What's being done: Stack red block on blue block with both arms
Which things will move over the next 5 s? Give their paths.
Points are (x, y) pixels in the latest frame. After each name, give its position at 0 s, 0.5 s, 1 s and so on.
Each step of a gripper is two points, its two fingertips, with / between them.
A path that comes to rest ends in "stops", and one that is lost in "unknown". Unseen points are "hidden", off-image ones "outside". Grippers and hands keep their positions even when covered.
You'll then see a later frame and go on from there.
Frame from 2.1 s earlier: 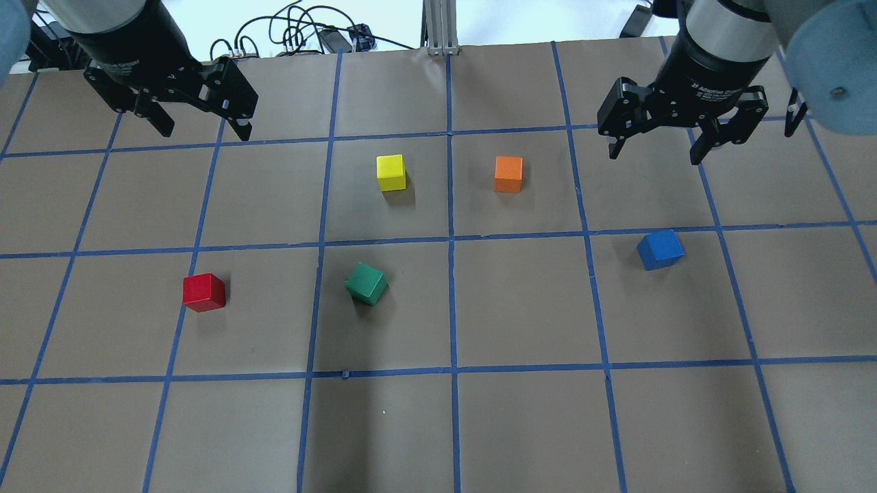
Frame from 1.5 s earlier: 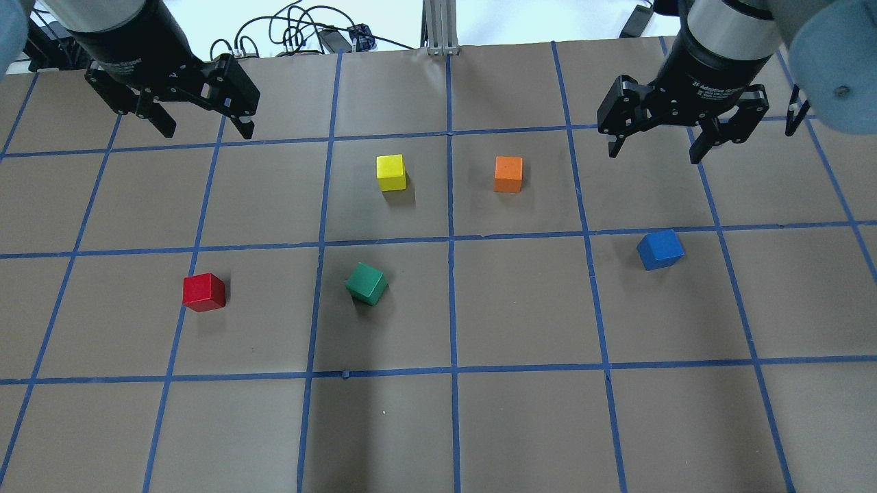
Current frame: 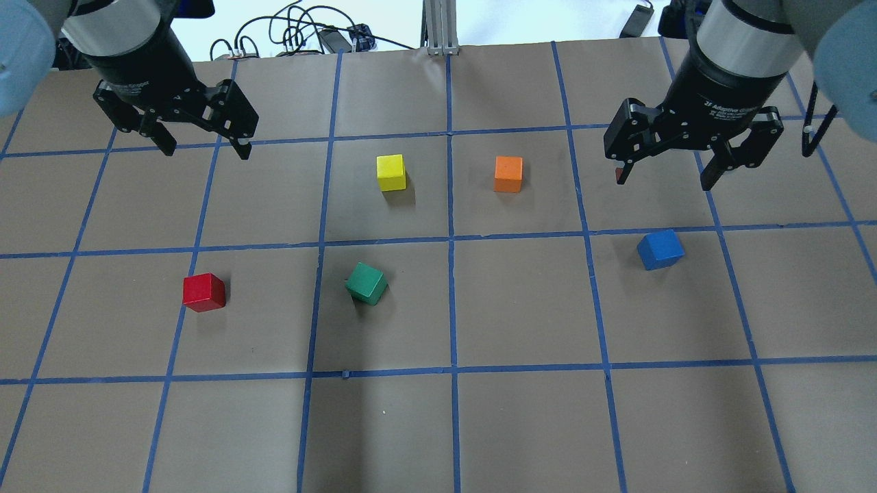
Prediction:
red block: (204, 292) (204, 292) (204, 292) (204, 292) (204, 290) (218, 258) (291, 218) (393, 201) (437, 223) (448, 233) (449, 234)
robot's left gripper: (172, 164)/(239, 167) (164, 219)/(218, 220) (170, 266)/(219, 268) (180, 289)/(227, 290) (189, 286)/(224, 287) (202, 256)/(229, 258) (281, 193)/(310, 192) (383, 189)/(411, 189) (429, 221)/(457, 221) (433, 229)/(461, 227) (403, 198)/(453, 194)

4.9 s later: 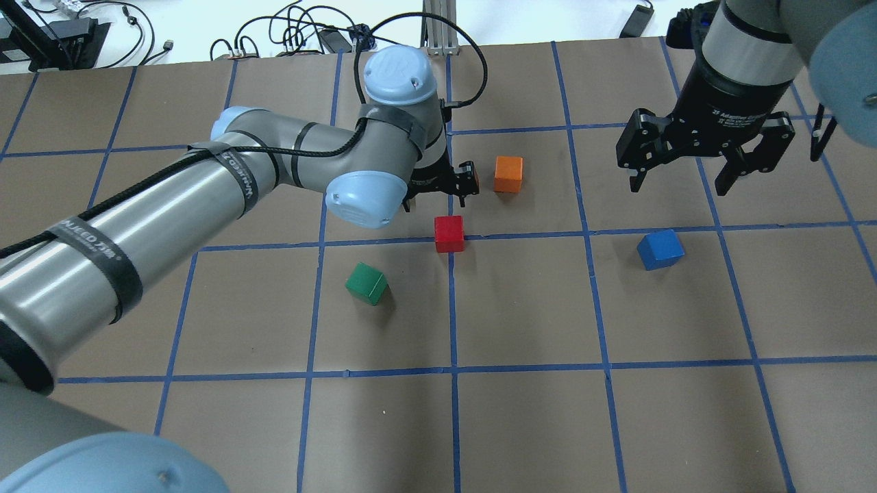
red block: (449, 234) (449, 234) (449, 234) (449, 234) (449, 234) (449, 234) (449, 234) (449, 234) (449, 234) (448, 234) (478, 207)
robot's left gripper: (410, 206)/(459, 201) (312, 154)/(369, 160) (216, 149)/(284, 158) (178, 149)/(248, 153) (176, 145)/(246, 149) (176, 146)/(246, 150) (184, 140)/(253, 142) (181, 127)/(251, 129) (167, 110)/(239, 113) (168, 114)/(240, 116) (168, 119)/(240, 119)
robot's right gripper: (636, 186)/(715, 189) (633, 194)/(710, 197) (618, 189)/(692, 193) (542, 175)/(604, 172) (479, 185)/(535, 183) (446, 199)/(499, 199) (430, 213)/(480, 212) (425, 224)/(474, 222) (426, 228)/(473, 225) (435, 229)/(462, 227) (450, 213)/(479, 212)

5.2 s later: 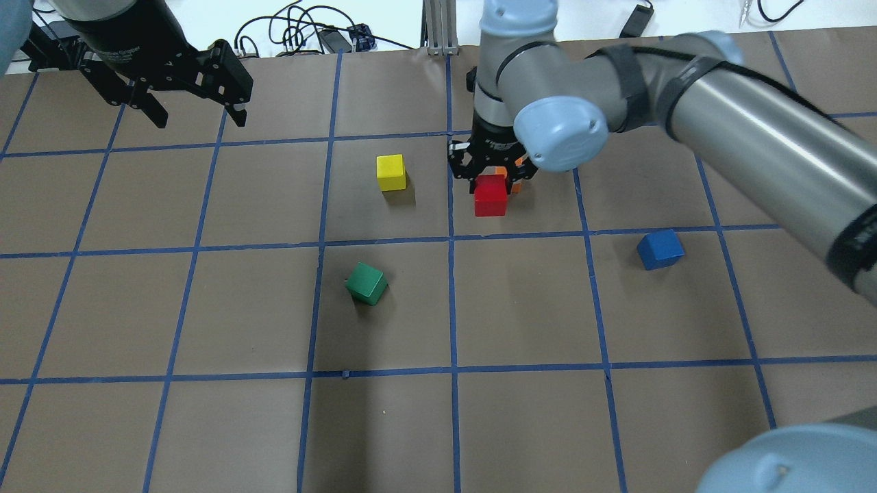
red block: (491, 196) (607, 169) (686, 192) (680, 211) (678, 225) (675, 233) stops
robot's left gripper: (167, 122)/(240, 120) (168, 126)/(241, 124) (171, 127)/(244, 125) (172, 137)/(245, 135) stops
robot's right gripper: (475, 190)/(506, 190) (598, 156)/(634, 159) (669, 183)/(704, 183) (664, 207)/(696, 205) (663, 216)/(694, 212) (660, 225)/(690, 220) stops

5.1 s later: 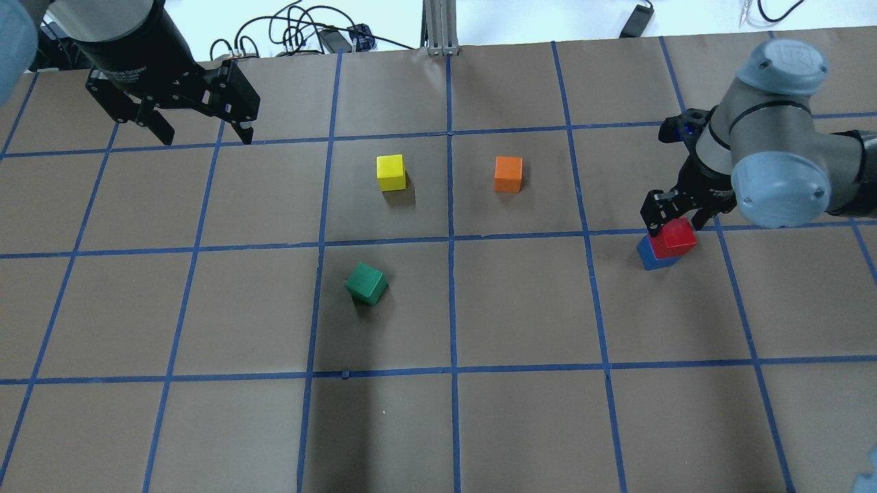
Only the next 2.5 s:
robot's right gripper: (655, 230)/(695, 223) (660, 207)/(714, 200) (682, 164)/(744, 159) (662, 155)/(732, 154) (637, 164)/(710, 162) (633, 167)/(706, 166)

